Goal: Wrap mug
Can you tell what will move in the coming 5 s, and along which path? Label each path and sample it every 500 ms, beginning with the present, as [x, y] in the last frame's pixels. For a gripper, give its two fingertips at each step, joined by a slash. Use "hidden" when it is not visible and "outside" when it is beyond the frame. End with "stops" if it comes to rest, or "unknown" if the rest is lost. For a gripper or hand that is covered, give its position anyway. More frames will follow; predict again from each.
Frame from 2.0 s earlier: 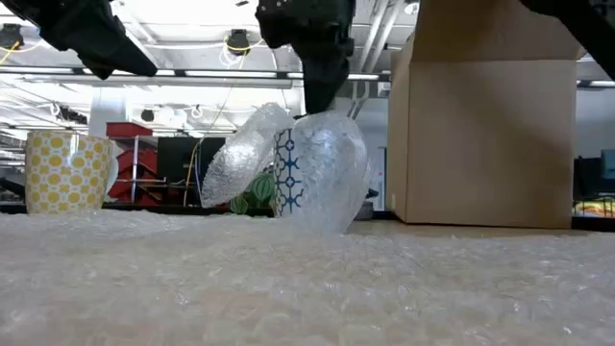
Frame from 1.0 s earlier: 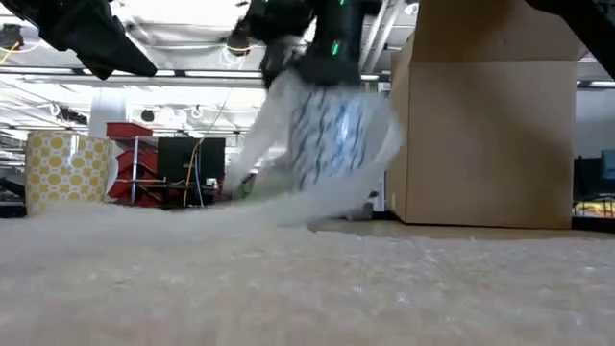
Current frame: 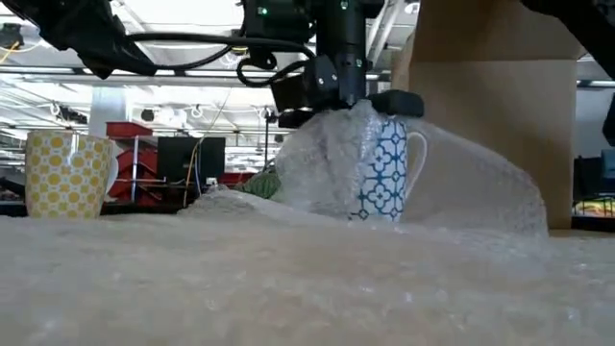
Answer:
left gripper: [154, 73]/[104, 77] [154, 73]/[104, 77] [153, 74]/[103, 78] [152, 75]/[103, 79] [152, 75]/[103, 79] [152, 75]/[103, 79] [150, 73]/[105, 78] [146, 82]/[127, 85] [172, 164]/[184, 142] [208, 231]/[254, 202] [245, 223]/[267, 192]
right gripper: [340, 165]/[346, 160] [339, 160]/[353, 154] [334, 111]/[340, 93] [335, 88]/[321, 60] [347, 143]/[348, 132] [360, 160]/[367, 156] [368, 133]/[373, 129] outside [504, 149]/[459, 159] [476, 151]/[434, 162] [492, 147]/[451, 162]

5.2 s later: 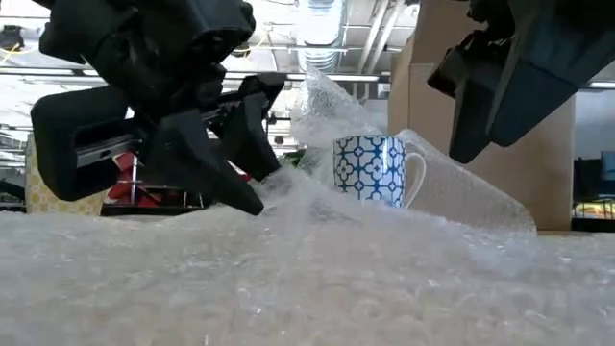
blue patterned mug: [372, 180] [372, 180] [403, 189] [417, 194] [421, 197] [425, 200] [425, 200] [425, 200] [413, 158] [415, 154] [426, 181]
bubble wrap sheet: [365, 185] [360, 168] [374, 148] [378, 137] [377, 133] [375, 130] [375, 130] [375, 130] [370, 143] [371, 168] [408, 192]
left gripper: [259, 211]/[273, 179] [293, 141]/[299, 133] [323, 86]/[325, 80] [333, 65]/[334, 60] [332, 66]/[333, 61] [331, 67]/[332, 62] [330, 64]/[331, 59] [330, 64]/[331, 59] [315, 47]/[316, 43] [273, 96]/[279, 88] [259, 120]/[264, 114]
right gripper: [502, 144]/[460, 161] [461, 136]/[452, 133] [424, 86]/[417, 82] [426, 87]/[420, 82] [455, 123]/[448, 115] [483, 159]/[477, 149] [473, 183]/[454, 161] [459, 190]/[442, 171] [413, 138]/[411, 128] [408, 144]/[411, 134] [425, 179]/[427, 169]

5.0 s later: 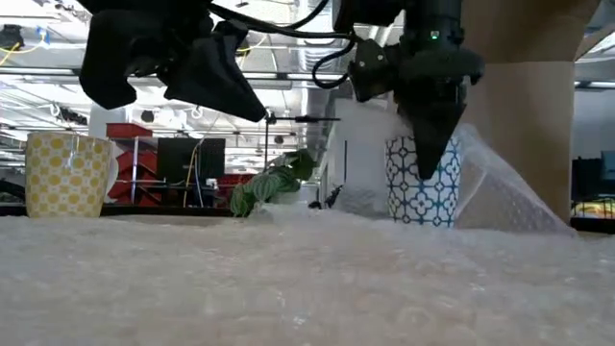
blue patterned mug: [426, 181] [425, 181] [421, 179] [392, 173] [377, 176] [361, 179] [357, 180] stops
bubble wrap sheet: [408, 192] [408, 192] [406, 190] [365, 173] [347, 162] [328, 151] [328, 144] [332, 139] [334, 141] [338, 146] [338, 152]
left gripper: [259, 120]/[264, 114] [250, 181]/[273, 169] [250, 227]/[283, 212] [254, 184]/[259, 176] [250, 147]/[256, 140] [247, 110]/[252, 104] [269, 86]/[272, 80] [293, 69]/[295, 63] [300, 67]/[302, 61] [306, 66]/[307, 61] [306, 66]/[307, 61]
right gripper: [425, 179]/[427, 169] [424, 179]/[426, 169] [421, 178]/[423, 168] [398, 163]/[402, 156] [388, 132]/[385, 125] [379, 100]/[369, 95] [389, 64]/[380, 59] [404, 23]/[397, 19] [368, 21]/[358, 9] [321, 52]/[304, 31] [357, 81]/[337, 74]

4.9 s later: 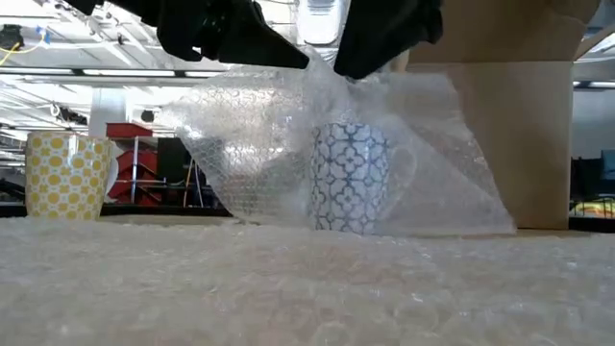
blue patterned mug: [354, 178] [352, 178] [354, 178] [356, 179] [354, 178] [349, 177] [349, 180] [340, 180] [337, 180] stops
bubble wrap sheet: [338, 152] [338, 158] [340, 163] [340, 163] [338, 163] [338, 164] [341, 167] [322, 161] [332, 171] [338, 172] [339, 170]
cardboard box: [483, 120] [483, 120] [483, 120] [482, 120] [479, 120] [472, 120] [464, 120] [464, 120] [457, 120] [453, 120] [451, 120]
left gripper: [306, 66]/[307, 61] [302, 73]/[305, 67] [295, 54]/[297, 49] [280, 30]/[282, 25] [265, 18]/[267, 12] [264, 21]/[266, 15] [261, 19]/[263, 14] [261, 20]/[263, 14] [259, 9]/[261, 6] stops
right gripper: [357, 78]/[337, 71] [352, 106]/[342, 101] [353, 141]/[348, 136] [353, 151]/[348, 146] [349, 148]/[344, 143] [346, 156]/[341, 152] [341, 161]/[336, 156] [329, 108]/[324, 104] [327, 152]/[323, 147] [325, 140]/[320, 135] [323, 118]/[318, 113]

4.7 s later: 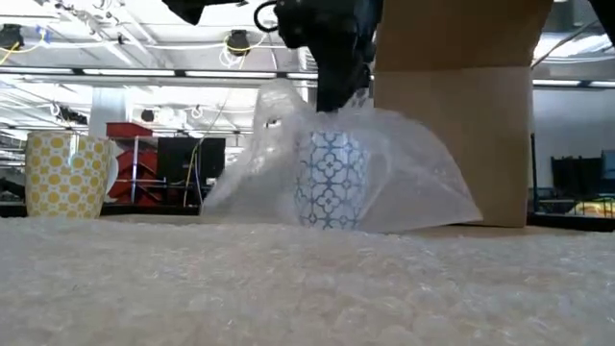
left gripper: [258, 0]/[259, 0] [258, 9]/[259, 7] [258, 19]/[259, 15] [258, 28]/[259, 22] [303, 63]/[305, 56] [330, 110]/[332, 104] [329, 136]/[332, 131] [329, 136]/[332, 131] [329, 136]/[332, 131] [328, 130]/[331, 124] [324, 105]/[327, 98]
right gripper: [324, 116]/[319, 111] [323, 119]/[318, 114] [322, 121]/[317, 117] [321, 124]/[316, 119] outside [398, 55]/[450, 48] [408, 99]/[422, 91] [429, 130]/[413, 121] [407, 134]/[390, 115] [358, 116]/[350, 105] [353, 120]/[347, 113]

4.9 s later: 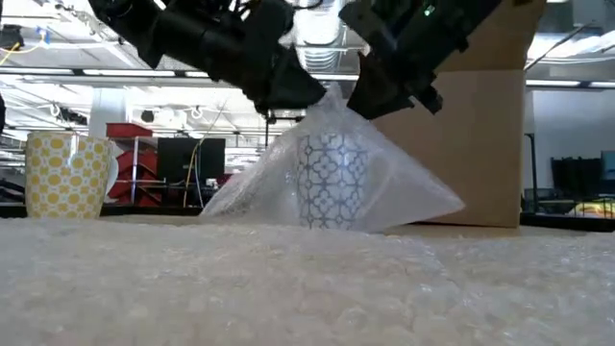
blue patterned mug: [334, 180] [334, 180] [334, 180] [334, 180] [335, 180] [338, 180] [348, 180] [364, 173] [352, 173] [346, 174] [345, 174]
bubble wrap sheet: [332, 175] [323, 178] [313, 180] [307, 181] [311, 180] [325, 181] [334, 181] [355, 174] [350, 171] stops
left gripper: [325, 102]/[328, 95] [323, 117]/[326, 110] [320, 131]/[324, 125] [319, 140]/[323, 135] [319, 139]/[323, 133] [317, 118]/[321, 111] [260, 113]/[265, 109] [265, 151]/[270, 145] [271, 172]/[276, 166] [275, 173]/[281, 167] [262, 172]/[267, 167]
right gripper: [352, 119]/[346, 111] [357, 124]/[351, 117] [363, 128]/[357, 123] [357, 126]/[352, 121] [342, 127]/[338, 122] [342, 154]/[337, 149] [348, 167]/[343, 162] [373, 170]/[369, 164] [360, 165]/[356, 159] [349, 144]/[345, 139] [344, 148]/[339, 143]

